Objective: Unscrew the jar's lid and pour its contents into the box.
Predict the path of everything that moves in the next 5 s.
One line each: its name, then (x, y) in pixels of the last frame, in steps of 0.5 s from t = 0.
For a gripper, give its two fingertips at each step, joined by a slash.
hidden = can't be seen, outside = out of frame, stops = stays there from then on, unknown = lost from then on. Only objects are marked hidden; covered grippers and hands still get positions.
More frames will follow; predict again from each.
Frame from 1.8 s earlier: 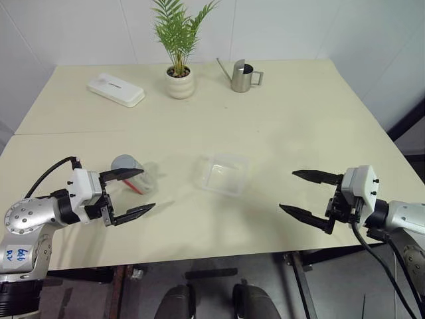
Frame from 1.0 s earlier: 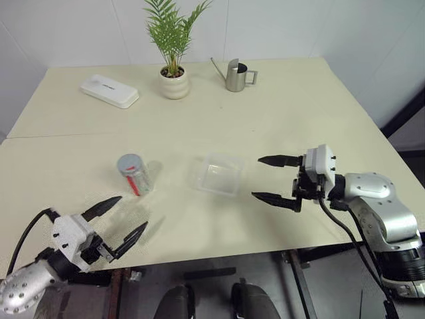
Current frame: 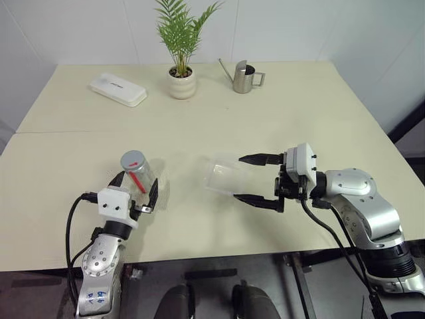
silver jar with red stripe: (139, 173) (143, 172) (160, 158) (186, 164) (191, 167) (195, 167) (193, 165) (193, 162) (192, 161) (191, 161) (191, 166)
grey lid with red arrow: (133, 160) (139, 161) (157, 146) (185, 149) (190, 151) (194, 149) (192, 146) (191, 144) (190, 143) (189, 143) (190, 149)
left gripper: (124, 171)/(157, 177) (130, 161)/(161, 162) (150, 145)/(179, 152) (186, 152)/(201, 167) (194, 154)/(207, 171) (207, 153)/(214, 174) (212, 150)/(215, 171) (212, 147)/(213, 168) (211, 145)/(214, 165) (209, 146)/(213, 165) (211, 152)/(214, 171)
right gripper: (238, 159)/(233, 195) (236, 160)/(230, 196) (224, 136)/(212, 169) (194, 131)/(178, 161) (185, 135)/(173, 159) (182, 136)/(180, 163) (185, 127)/(188, 163) (185, 123)/(183, 160) (190, 122)/(185, 158) (209, 117)/(205, 151) (217, 117)/(212, 149)

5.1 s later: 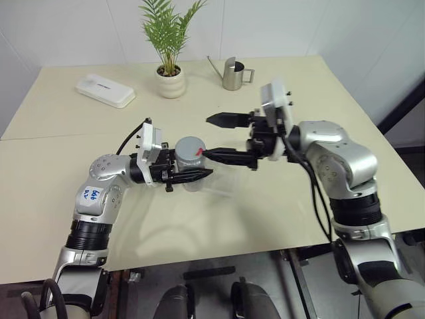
right gripper: (206, 120)/(201, 153) (186, 125)/(180, 157) (229, 108)/(220, 137) (205, 116)/(199, 148) (186, 122)/(181, 155) (193, 122)/(188, 154) (208, 118)/(202, 147) (195, 106)/(192, 136) (174, 128)/(170, 160) (180, 126)/(175, 157) (182, 126)/(179, 158)

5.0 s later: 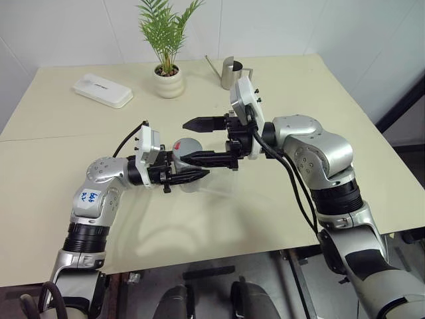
silver jar with red stripe: (189, 167) (188, 166) (188, 166) (182, 160) (185, 155) (194, 140) (212, 132) (224, 132) (223, 133) (187, 115) (109, 127)
grey lid with red arrow: (187, 150) (194, 138) (209, 114) (281, 159) (292, 177) (294, 179) (301, 181) (302, 181) (303, 181) (300, 180) (298, 179)
left gripper: (206, 153)/(210, 171) (206, 153)/(210, 171) (205, 152)/(209, 171) (199, 145)/(203, 163) (202, 140)/(207, 158) (207, 129)/(213, 143) (222, 131)/(232, 125) (237, 136)/(246, 134) (236, 135)/(244, 135) (181, 104)/(201, 114) (96, 117)/(120, 117)
right gripper: (182, 126)/(179, 158) (185, 123)/(180, 151) (199, 102)/(194, 122) (277, 151)/(267, 162) (300, 153)/(283, 169) (278, 152)/(265, 180) (282, 159)/(267, 182) (282, 160)/(265, 181) (280, 160)/(264, 181) (280, 161)/(264, 183) (270, 155)/(257, 180)

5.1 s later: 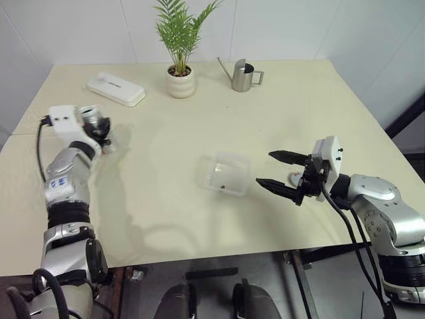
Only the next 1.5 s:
silver jar with red stripe: (98, 130) (76, 150) (68, 156) (72, 154)
left gripper: (84, 120)/(109, 118) (62, 138)/(89, 136) (45, 156)/(78, 154) (75, 163)/(104, 185)
right gripper: (268, 154)/(256, 179) (260, 152)/(248, 178) (260, 141)/(248, 173) (268, 144)/(261, 177)

